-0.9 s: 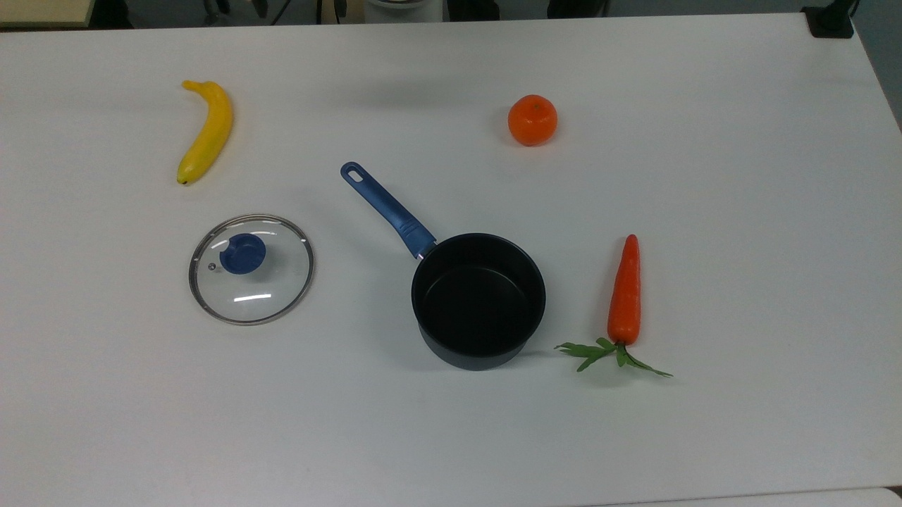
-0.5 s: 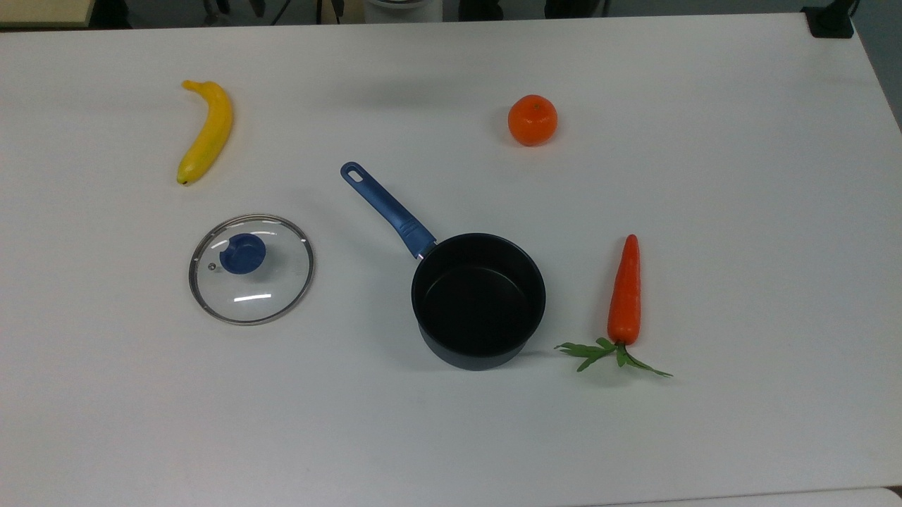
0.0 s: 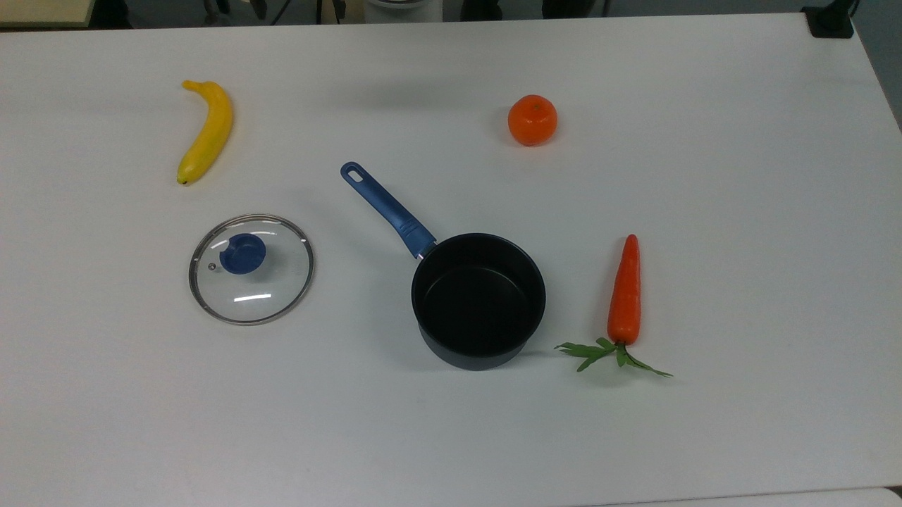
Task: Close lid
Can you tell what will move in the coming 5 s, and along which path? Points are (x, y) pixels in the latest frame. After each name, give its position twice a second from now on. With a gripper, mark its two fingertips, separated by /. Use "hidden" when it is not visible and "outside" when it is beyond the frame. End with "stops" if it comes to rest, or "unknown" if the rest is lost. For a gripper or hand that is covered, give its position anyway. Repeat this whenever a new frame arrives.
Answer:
glass lid with blue knob: (251, 269) (251, 269) (251, 269) (251, 269) (251, 269) (251, 269) (251, 269) (252, 270) (224, 257) (246, 234) (344, 239)
gripper: (269, 17)/(340, 17) (298, 102)/(371, 96) (345, 181)/(419, 178) (237, 187)/(308, 194) (219, 226)/(279, 242) (221, 234)/(275, 249) (224, 247)/(274, 265) (231, 257)/(266, 270) (202, 244)/(238, 259) (210, 218)/(248, 232) (318, 223)/(360, 234)

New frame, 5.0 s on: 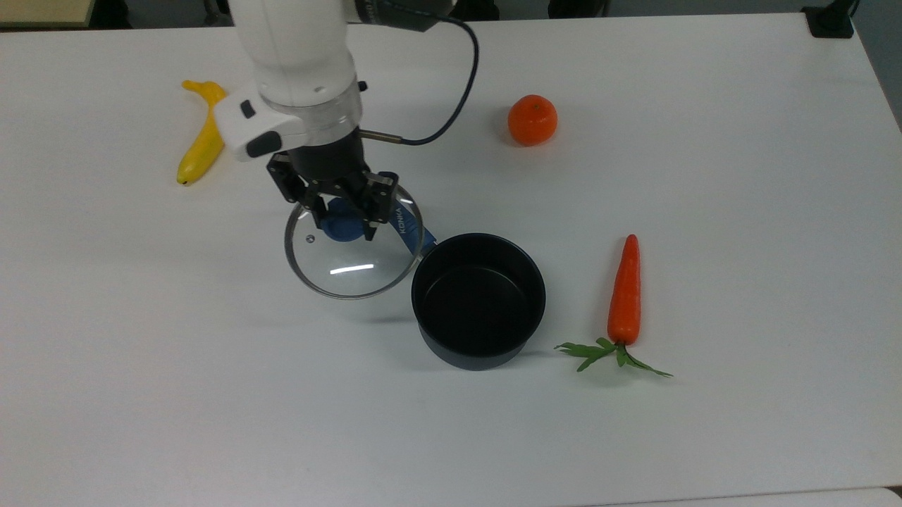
glass lid with blue knob: (354, 239) (417, 255) (448, 272) (466, 283) (473, 291) (478, 295) stops
gripper: (324, 224)/(367, 234) (389, 235)/(434, 243) (424, 260)/(468, 266) (446, 269)/(491, 274) (451, 277)/(496, 282) (457, 282)/(502, 287) (462, 284)/(506, 289) (459, 281)/(510, 286) (434, 268)/(503, 277) (374, 182)/(445, 194) (297, 39)/(368, 51)

